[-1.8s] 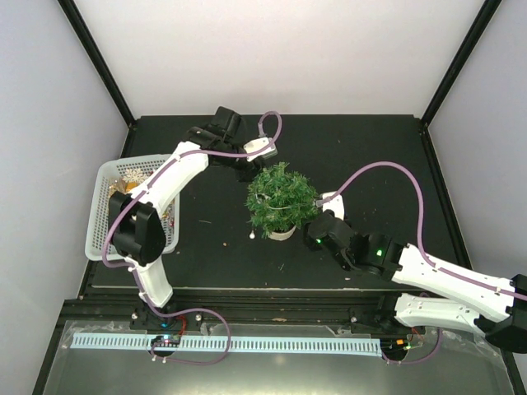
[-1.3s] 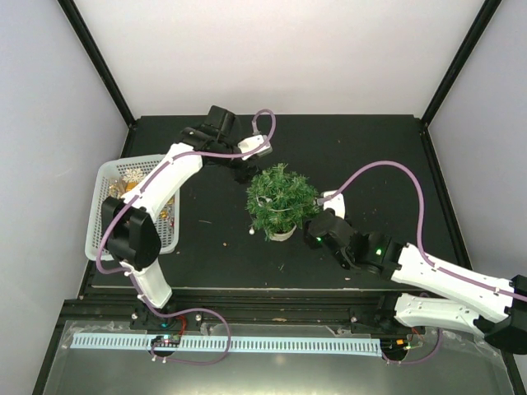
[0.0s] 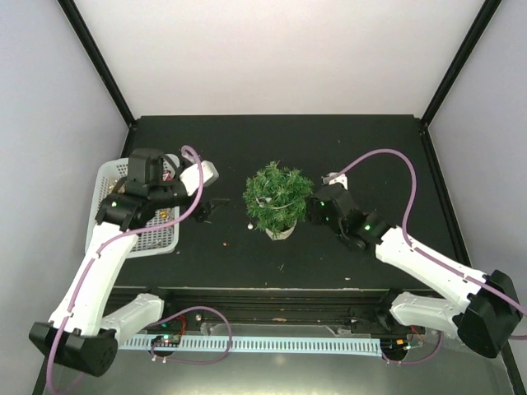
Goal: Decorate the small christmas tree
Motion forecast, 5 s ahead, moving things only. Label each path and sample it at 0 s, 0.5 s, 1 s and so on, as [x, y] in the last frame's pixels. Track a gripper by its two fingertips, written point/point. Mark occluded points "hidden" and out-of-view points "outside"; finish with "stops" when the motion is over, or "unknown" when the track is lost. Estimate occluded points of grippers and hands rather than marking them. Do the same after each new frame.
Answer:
left gripper: [230, 200]/[212, 223] [239, 213]/[227, 228] [247, 227]/[242, 233] [258, 228]/[256, 233] [264, 223]/[262, 227] [260, 222]/[257, 226] [251, 221]/[249, 225] [241, 219]/[237, 223] [235, 214]/[232, 219] [232, 201]/[227, 210] [232, 190]/[225, 200]
right gripper: [306, 200]/[305, 211] [307, 188]/[306, 202] [308, 176]/[307, 192] [309, 169]/[308, 187] [312, 168]/[310, 188] [313, 169]/[312, 190] [315, 176]/[314, 196] [315, 187]/[313, 205] [314, 183]/[312, 200] [311, 172]/[309, 191] [312, 173]/[311, 193]

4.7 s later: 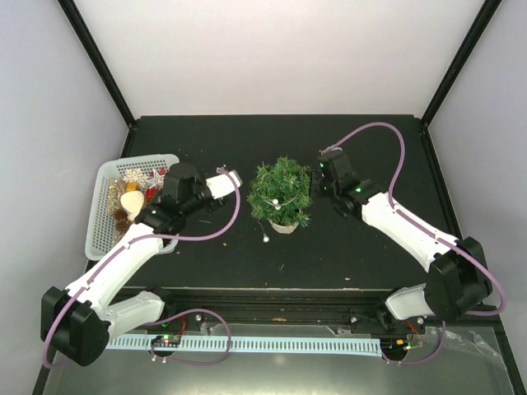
left gripper: [231, 193]/[222, 205] [233, 186]/[227, 195] [258, 149]/[248, 157] [269, 167]/[263, 175] [264, 192]/[260, 199] [261, 208]/[257, 217] [258, 211]/[252, 223] [250, 189]/[248, 201] [242, 160]/[245, 169] [248, 175]/[248, 183] [254, 190]/[251, 198]
right gripper: [310, 171]/[309, 191] [314, 174]/[313, 194] [303, 211]/[302, 230] [306, 209]/[305, 226] [310, 188]/[310, 207] [304, 167]/[303, 186] [306, 148]/[304, 168] [313, 162]/[312, 182] [316, 198]/[318, 218] [310, 205]/[312, 226] [305, 210]/[307, 233]

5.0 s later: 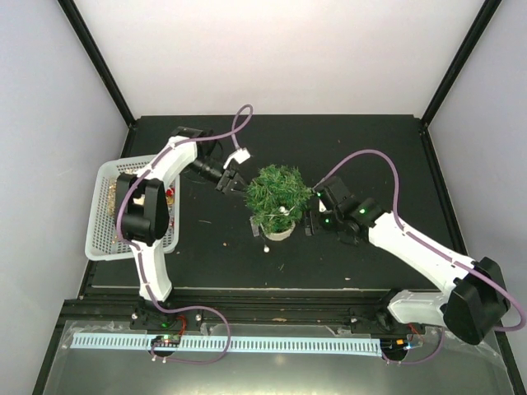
left gripper: [254, 188]/[251, 197] [250, 200]/[246, 209] [236, 201]/[234, 214] [222, 209]/[225, 227] [218, 214]/[223, 235] [219, 212]/[224, 234] [220, 217]/[225, 241] stops
right gripper: [305, 211]/[307, 235] [309, 188]/[310, 211] [324, 184]/[322, 206] [314, 229]/[319, 249] [299, 247]/[308, 269] [293, 253]/[302, 275] [281, 249]/[283, 269] [286, 243]/[287, 262] [287, 240]/[289, 256] [287, 237]/[291, 250] [268, 236]/[272, 245]

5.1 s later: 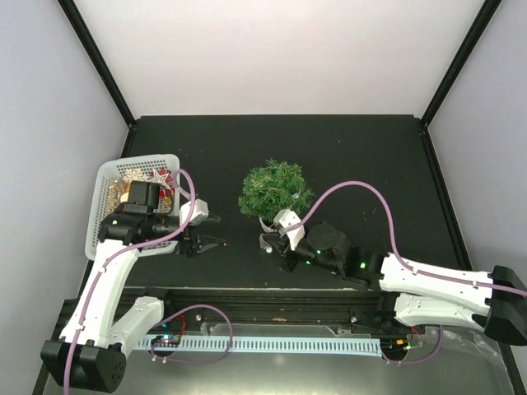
left gripper: [221, 219]/[226, 242] [230, 212]/[232, 226] [257, 216]/[253, 228] [267, 218]/[261, 230] [266, 218]/[260, 231] [265, 219]/[260, 232] [265, 220]/[259, 232] [264, 221]/[259, 229] [262, 221]/[260, 224] [257, 211]/[255, 214] [255, 193]/[252, 197]
right gripper: [263, 236]/[268, 244] [262, 223]/[264, 230] [259, 219]/[261, 224] [259, 216]/[261, 221] [259, 215]/[262, 220] [259, 215]/[262, 219] [259, 215]/[261, 220] [258, 216]/[260, 223] [259, 217]/[260, 227] [265, 224]/[269, 235] [277, 223]/[282, 235]

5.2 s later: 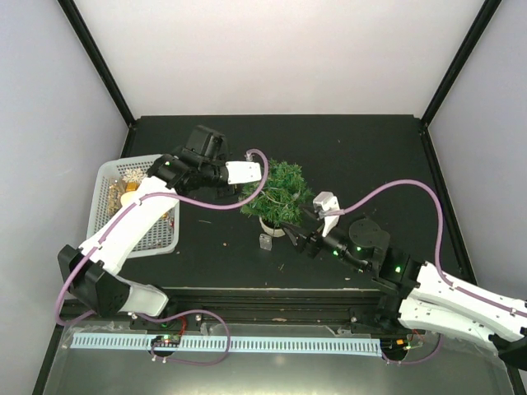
left gripper: [254, 187]/[251, 191] [255, 184]/[252, 188] [254, 182]/[251, 187] [252, 180]/[248, 188] [224, 183]/[220, 191] [192, 185]/[186, 194] [160, 188]/[152, 198] [162, 183]/[153, 192] [165, 177]/[156, 186] [164, 174]/[155, 183] [161, 174]/[154, 181]

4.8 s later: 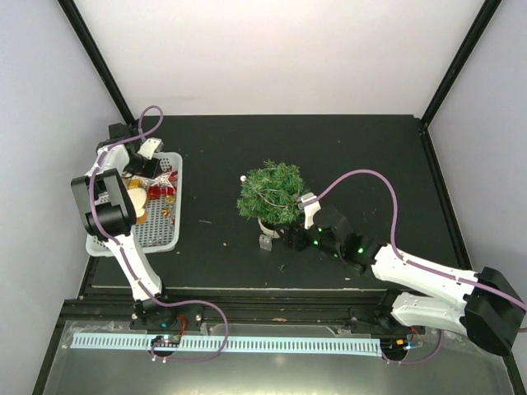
silver star topper: [163, 179] [167, 179] [167, 178] [162, 177] [157, 176] [165, 176] [184, 176] [200, 181] [211, 187] [214, 191] [213, 195]
red gift box ornament: [154, 193] [157, 193] [149, 232] [141, 233] [139, 229] stops
left gripper: [161, 174]/[153, 181] [161, 175]/[156, 180] [163, 177]/[158, 183] [160, 175]/[155, 182] [156, 173]/[152, 179] [160, 173]/[158, 176] [172, 174]/[171, 177] [188, 178]/[187, 181] [199, 182]/[198, 185] [202, 187]/[201, 191] [203, 189]/[200, 194]
right gripper: [276, 226]/[281, 238] [274, 226]/[279, 238] [274, 226]/[278, 238] [273, 226]/[278, 238] [275, 229]/[284, 239] [270, 226]/[281, 237] [261, 218]/[272, 233] [245, 206]/[249, 223] [234, 192]/[223, 209] [227, 188]/[219, 202] [220, 193]/[220, 196]

